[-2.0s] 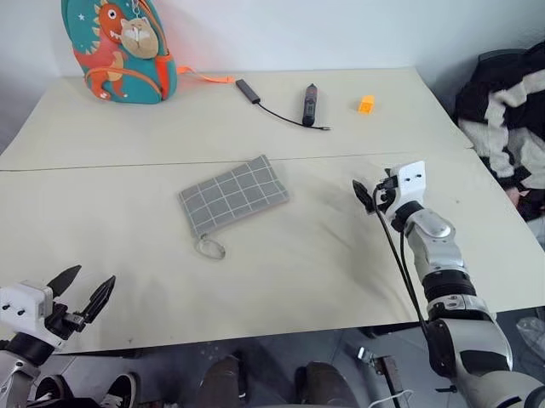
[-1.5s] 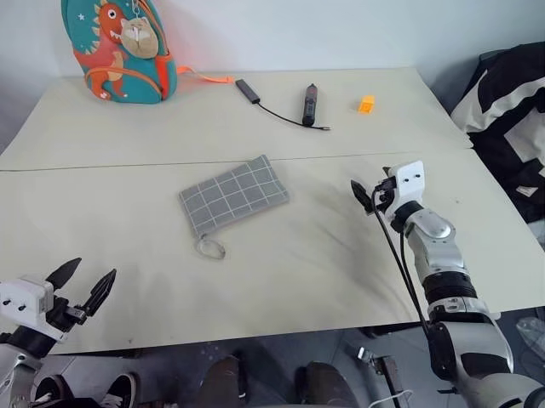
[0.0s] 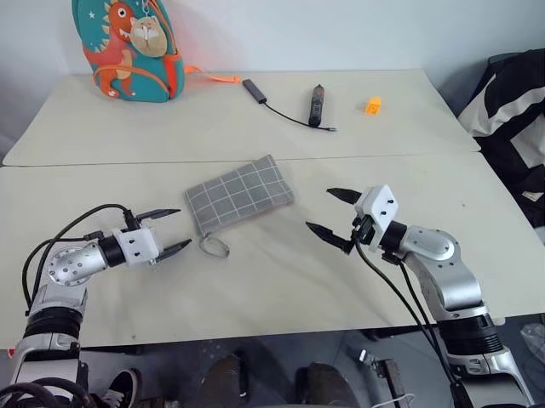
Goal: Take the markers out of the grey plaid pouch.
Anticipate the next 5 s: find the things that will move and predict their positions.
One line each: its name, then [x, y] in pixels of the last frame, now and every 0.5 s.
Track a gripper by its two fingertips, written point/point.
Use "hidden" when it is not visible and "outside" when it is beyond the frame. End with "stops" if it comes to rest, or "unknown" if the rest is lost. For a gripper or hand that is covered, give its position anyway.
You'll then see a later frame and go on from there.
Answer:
grey plaid pouch: [240, 195] [243, 193] [248, 190] [245, 190] [244, 190] [247, 189] [250, 184] [248, 184] [247, 184] [249, 180] [244, 177]
left gripper: [181, 210]/[192, 239] [195, 201]/[205, 230] [209, 201]/[216, 230] [207, 201]/[215, 230] [210, 203]/[217, 231] [219, 202]/[221, 230] [224, 198]/[228, 226] [225, 204]/[232, 232] [231, 201]/[233, 229] [233, 203]/[234, 218] [227, 202]/[227, 210]
right gripper: [306, 222]/[326, 190] [307, 220]/[328, 189] [307, 217]/[330, 185] [272, 209]/[284, 188] [255, 207]/[260, 192] [254, 208]/[259, 197] [252, 207]/[255, 200] stops

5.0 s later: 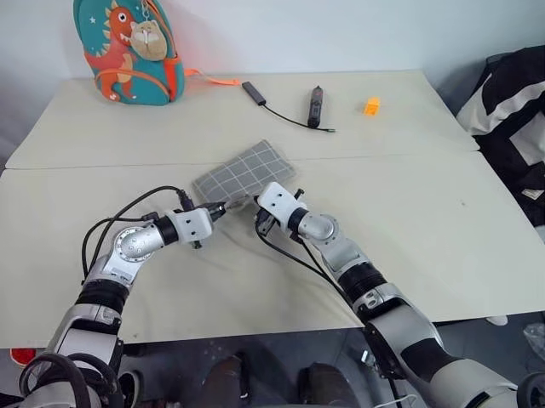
grey plaid pouch: [244, 177] [248, 183] [263, 196] [267, 200] [267, 205] [262, 206] [262, 207] [258, 201] [272, 204] [276, 203] [278, 203]
left gripper: [227, 202]/[227, 210] [223, 201]/[224, 208] [224, 199]/[227, 206] [227, 202]/[230, 209] [232, 210]/[232, 224] [224, 208]/[233, 235] [227, 216]/[229, 222] [232, 216]/[230, 223] [255, 224]/[254, 229] stops
right gripper: [252, 202]/[255, 196] [275, 173]/[288, 152] [291, 204]/[295, 181] [293, 208]/[294, 193] [293, 208]/[290, 201] [289, 206]/[287, 199] [289, 206]/[288, 199] [289, 231]/[300, 198] [253, 221]/[273, 204] [265, 246]/[281, 223] [275, 259]/[289, 233]

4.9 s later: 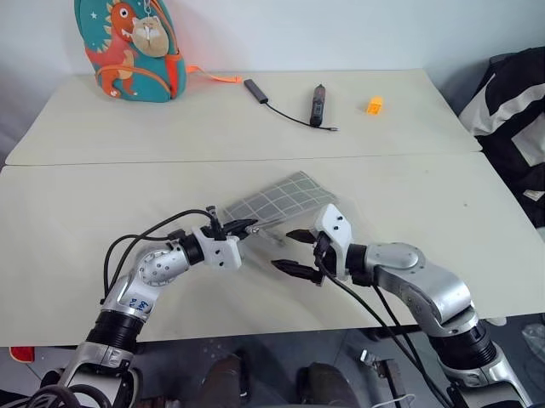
grey plaid pouch: [278, 202] [276, 206] [275, 210] [270, 212] [274, 212] [280, 212] [282, 215] [285, 220] [285, 221] [279, 219] [278, 216]
left gripper: [259, 220]/[255, 227] [252, 221]/[247, 230] [246, 223]/[239, 232] [236, 223]/[228, 233] [238, 223]/[230, 234] [243, 221]/[236, 232] [248, 222]/[240, 233] [252, 225]/[249, 236] [255, 228]/[253, 240] [247, 220]/[250, 229] [242, 216]/[248, 224]
right gripper: [271, 262]/[285, 235] [293, 247]/[305, 228] [316, 232]/[325, 222] [342, 222]/[350, 214] [337, 226]/[347, 210] [309, 225]/[313, 216] [290, 224]/[292, 220] [281, 231]/[283, 226] [275, 232]/[278, 223] [267, 228]/[269, 217] [263, 224]/[261, 210]

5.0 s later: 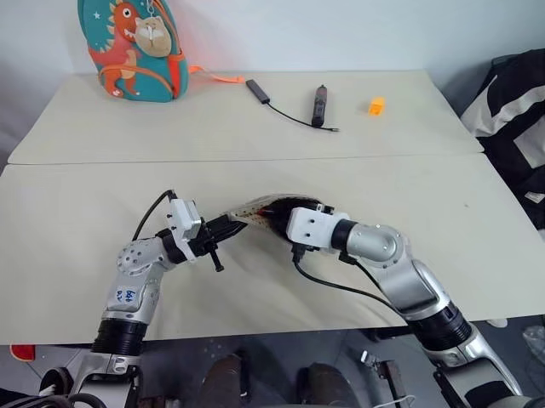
grey plaid pouch: [278, 216] [278, 215] [279, 217] [279, 217] [287, 214] [288, 213] [286, 212] [284, 210] [282, 209] [284, 210] [286, 209]
red and black marker: [284, 218] hidden hidden hidden [294, 220] [299, 215] [331, 219] [368, 225] [405, 232] stops
left gripper: [242, 216]/[248, 224] [242, 218]/[247, 225] [246, 223]/[252, 230] [250, 226]/[255, 233] [250, 219]/[256, 226] [248, 217]/[254, 223] [245, 216]/[251, 222] [241, 215]/[247, 221] [238, 214]/[243, 219] [239, 215]/[244, 221] [245, 212]/[250, 217]
right gripper: [263, 224]/[261, 210] [260, 223]/[261, 211] [260, 223]/[261, 213] [261, 223]/[263, 215] [274, 221]/[276, 214] [283, 215]/[287, 205] [314, 218]/[321, 209] [351, 224]/[361, 216] [387, 229]/[400, 223] [348, 190]/[365, 167] [314, 193]/[323, 175]

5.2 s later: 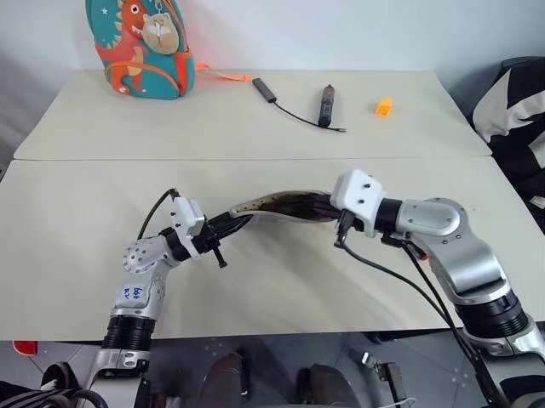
grey plaid pouch: [288, 207] [288, 213] [287, 211] [290, 212] [291, 217] [296, 219] [299, 213] [302, 208] [305, 208] [302, 208] [293, 205]
green highlighter: hidden hidden hidden hidden hidden hidden hidden [308, 215] [308, 216] [313, 211] [327, 202]
left gripper: [248, 209]/[254, 215] [263, 221]/[267, 229] [260, 220]/[263, 228] [257, 220]/[262, 228] [263, 226]/[268, 235] [262, 227]/[268, 235] [262, 218]/[267, 224] [264, 211]/[270, 217] [267, 210]/[273, 216] [264, 211]/[270, 217] [253, 209]/[259, 215]
right gripper: [304, 207]/[307, 200] [277, 220]/[278, 212] [272, 220]/[275, 209] [268, 218]/[271, 208] [263, 222]/[266, 212] [268, 223]/[271, 216] [280, 218]/[283, 210] [290, 214]/[293, 206] [295, 215]/[298, 205] [298, 209]/[303, 197] [308, 196]/[316, 182]

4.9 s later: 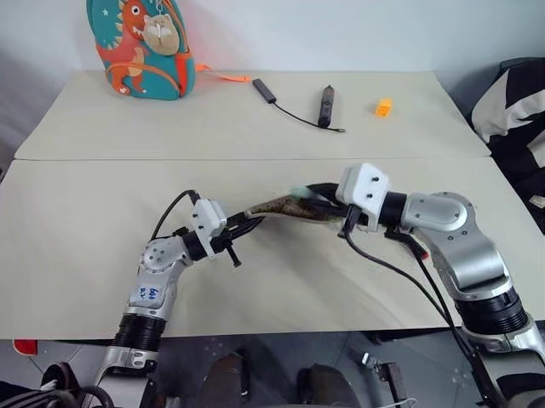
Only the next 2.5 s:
grey plaid pouch: [298, 208] [272, 190] [263, 181] [255, 186] [214, 177] [194, 193]
green highlighter: [318, 205] [359, 190] [370, 255] stops
left gripper: [259, 212]/[265, 218] [231, 201]/[236, 205] [223, 192]/[228, 196] [215, 195]/[221, 197] [179, 183]/[185, 185] [156, 202]/[162, 203]
right gripper: [300, 201]/[307, 186] [342, 179]/[354, 167] [352, 243]/[362, 235] [337, 221]/[361, 200] [317, 219]/[338, 190] [309, 221]/[328, 190]

